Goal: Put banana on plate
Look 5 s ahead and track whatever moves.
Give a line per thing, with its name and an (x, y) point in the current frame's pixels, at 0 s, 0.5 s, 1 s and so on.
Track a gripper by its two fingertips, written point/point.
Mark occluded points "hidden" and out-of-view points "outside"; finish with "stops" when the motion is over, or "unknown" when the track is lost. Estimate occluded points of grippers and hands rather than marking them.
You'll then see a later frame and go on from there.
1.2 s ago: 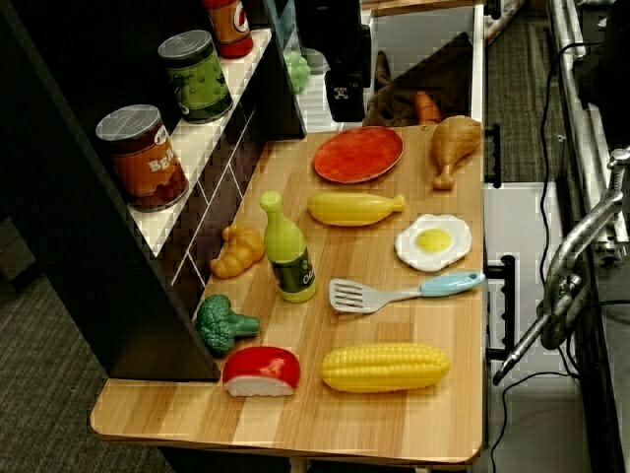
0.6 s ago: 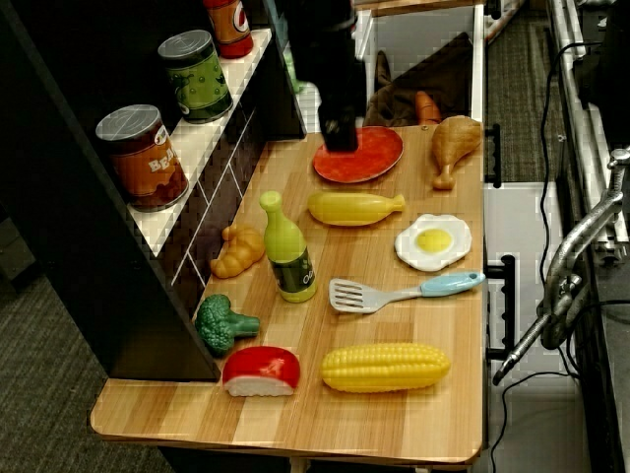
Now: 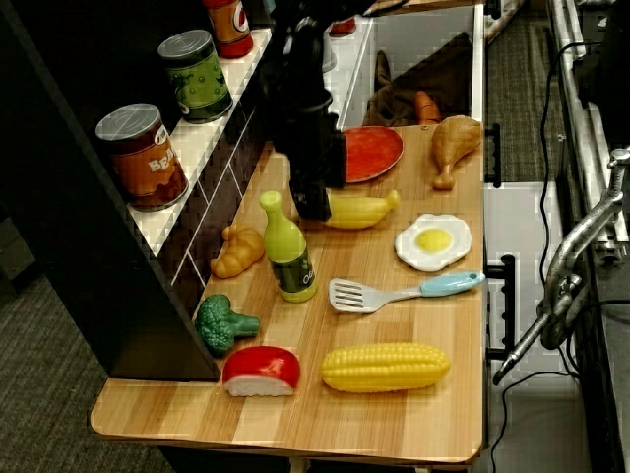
yellow toy banana: (351, 211) (354, 209) (360, 189) (368, 165) (375, 140) (380, 124) (382, 115) (385, 105) (386, 109) (383, 133) (381, 142)
black robot gripper: (316, 218)/(336, 186) (325, 220)/(342, 192) (332, 202)/(348, 174) (337, 179)/(354, 150) (343, 155)/(360, 127) (348, 140)/(365, 112) (353, 130)/(370, 102) (358, 119)/(375, 92) (360, 123)/(377, 97) (359, 147)/(375, 121) (359, 157)/(375, 129)

